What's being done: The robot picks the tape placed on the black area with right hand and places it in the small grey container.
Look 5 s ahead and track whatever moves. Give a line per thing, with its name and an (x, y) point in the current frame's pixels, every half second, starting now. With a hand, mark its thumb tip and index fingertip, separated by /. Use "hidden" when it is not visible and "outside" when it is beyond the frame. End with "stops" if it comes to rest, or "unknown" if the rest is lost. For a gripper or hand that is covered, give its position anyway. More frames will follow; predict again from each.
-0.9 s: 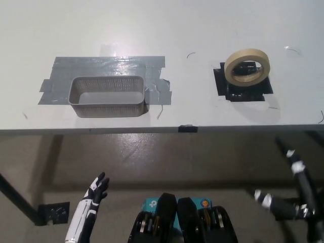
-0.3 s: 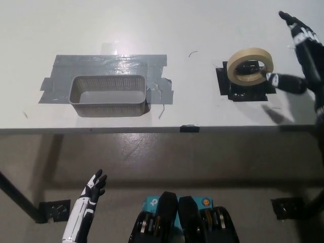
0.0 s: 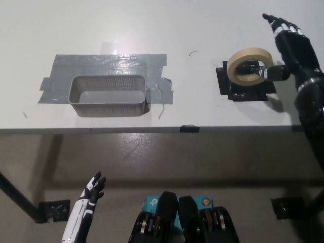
beige masking tape roll: (250, 67) (250, 67) (250, 67) (250, 67) (245, 66) (229, 55) (176, 38) (139, 63) (120, 82) (115, 90) (118, 94)
left robot hand: (105, 178)/(100, 172) (104, 178)/(100, 173) (103, 179)/(99, 173) (103, 179)/(99, 174) (104, 181)/(100, 175) (106, 184)/(102, 178) (108, 187)/(103, 180) (115, 185)/(111, 178) (120, 183)/(117, 177) stops
right robot hand: (255, 72)/(264, 15) (251, 75)/(257, 22) (245, 79)/(248, 29) (247, 78)/(250, 37) (246, 70)/(248, 41) (232, 58)/(229, 14) (179, 40)/(167, 1) (140, 65)/(127, 35) (119, 82)/(106, 53) (115, 89)/(103, 58) (123, 93)/(115, 62)

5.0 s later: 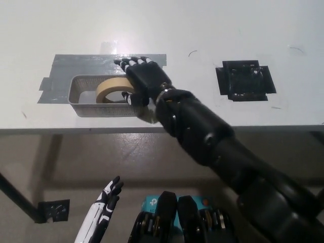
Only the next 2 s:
beige masking tape roll: (118, 94) (118, 93) (111, 93) stops
left robot hand: (123, 182)/(119, 176) (123, 182)/(119, 176) (121, 179)/(118, 173) (116, 180)/(113, 174) (113, 181)/(110, 175)
right robot hand: (123, 93)/(115, 62) (155, 93)/(146, 55) (202, 94)/(194, 42) (219, 173)/(223, 118) (228, 220)/(240, 164)

